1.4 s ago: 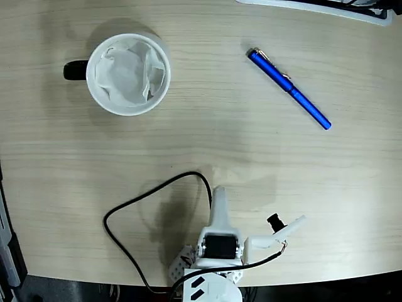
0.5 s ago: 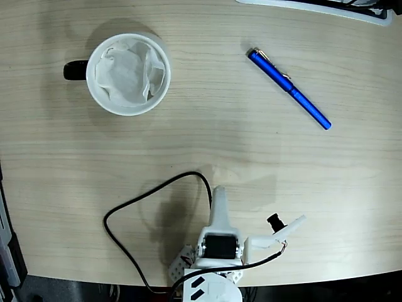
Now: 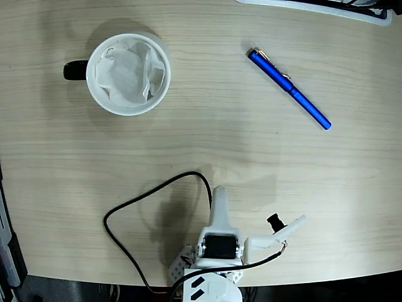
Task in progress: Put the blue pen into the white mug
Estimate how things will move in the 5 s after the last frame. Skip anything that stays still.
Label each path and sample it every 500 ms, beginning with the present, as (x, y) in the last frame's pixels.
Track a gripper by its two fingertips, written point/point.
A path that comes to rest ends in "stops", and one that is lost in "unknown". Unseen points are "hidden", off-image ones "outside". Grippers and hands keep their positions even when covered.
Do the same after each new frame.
gripper: (219, 188)/(219, 188) (218, 188)/(218, 188) (218, 188)/(218, 188) (218, 190)/(218, 190) (225, 191)/(225, 191) (239, 160)/(239, 160) (256, 103)/(257, 103) (253, 86)/(260, 79) (275, 83)/(292, 69) (274, 80)/(291, 67) (268, 78)/(283, 65)

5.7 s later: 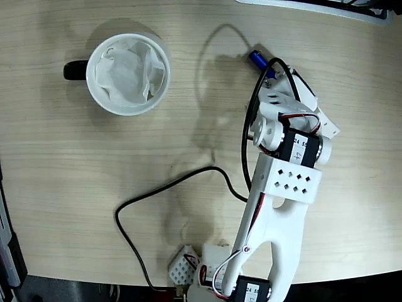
blue pen: (291, 92) (291, 89) (281, 75) (231, 56) (155, 68) (77, 85) (62, 121) (76, 115) (82, 104) (113, 54) (118, 48)
gripper: (269, 75)/(274, 71) (269, 70)/(275, 66) (265, 52)/(272, 48) (209, 33)/(216, 28) (110, 60)/(118, 56) (39, 82)/(47, 78) (29, 126)/(35, 122) (46, 119)/(52, 116) (50, 110)/(59, 105) (60, 108)/(68, 105) (100, 164)/(100, 164)

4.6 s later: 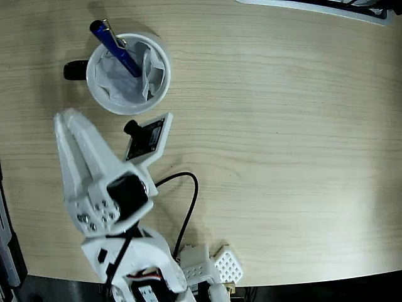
gripper: (61, 115)/(63, 114) (114, 163)/(114, 163) (202, 160)/(202, 160) (219, 185)/(219, 185) (221, 188)/(221, 188) stops

